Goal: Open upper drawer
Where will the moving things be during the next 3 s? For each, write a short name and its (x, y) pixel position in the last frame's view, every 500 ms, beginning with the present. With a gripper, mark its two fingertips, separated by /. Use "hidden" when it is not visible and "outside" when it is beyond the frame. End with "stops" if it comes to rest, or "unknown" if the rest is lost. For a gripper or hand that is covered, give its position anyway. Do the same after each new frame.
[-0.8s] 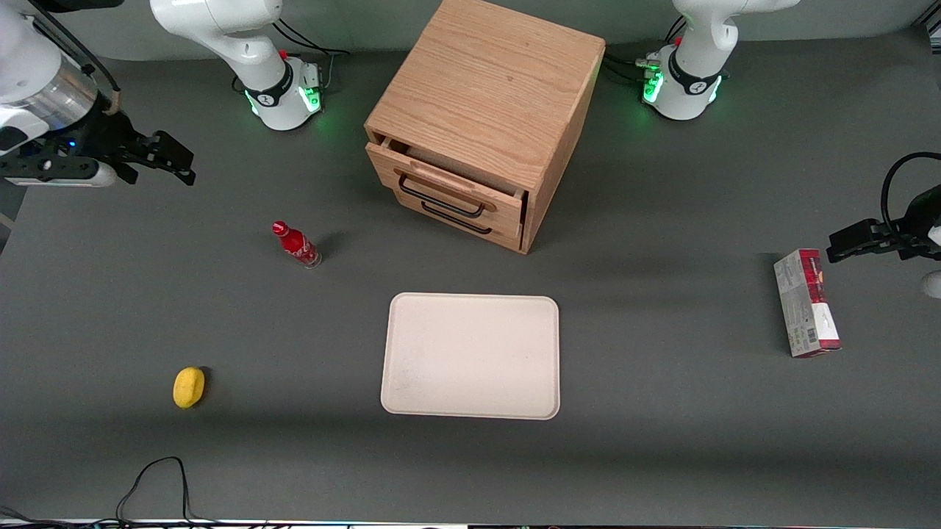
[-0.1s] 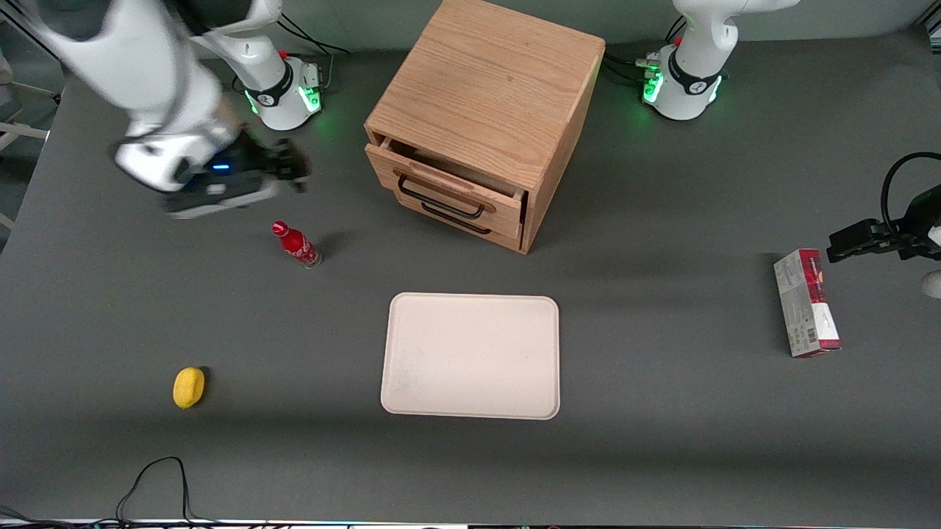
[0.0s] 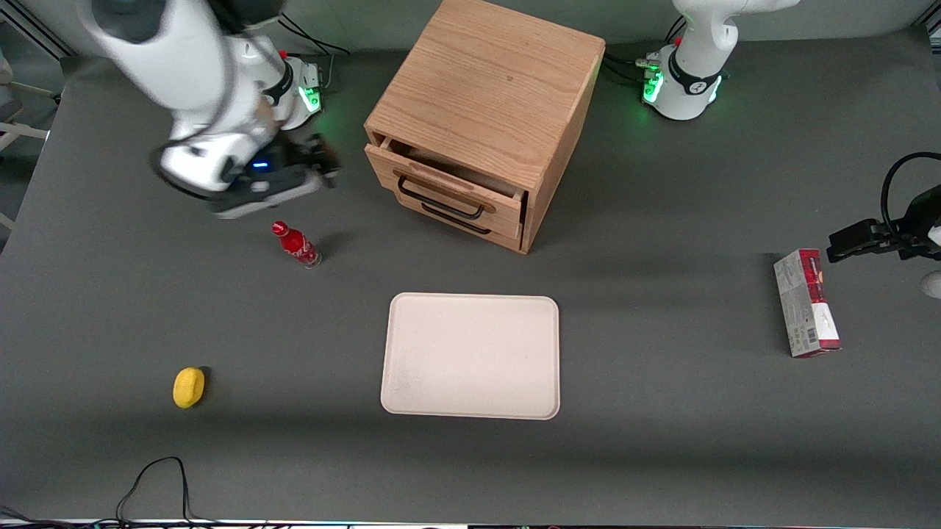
wooden upper drawer with black handle: (475, 132) (475, 132) (475, 132) (465, 154) (436, 209) (422, 235) (422, 235)
gripper: (277, 201)/(331, 183) (391, 209)/(428, 174) (415, 233)/(446, 198) (411, 262)/(439, 225) (351, 330)/(383, 292) (315, 342)/(356, 302) (217, 279)/(272, 256)

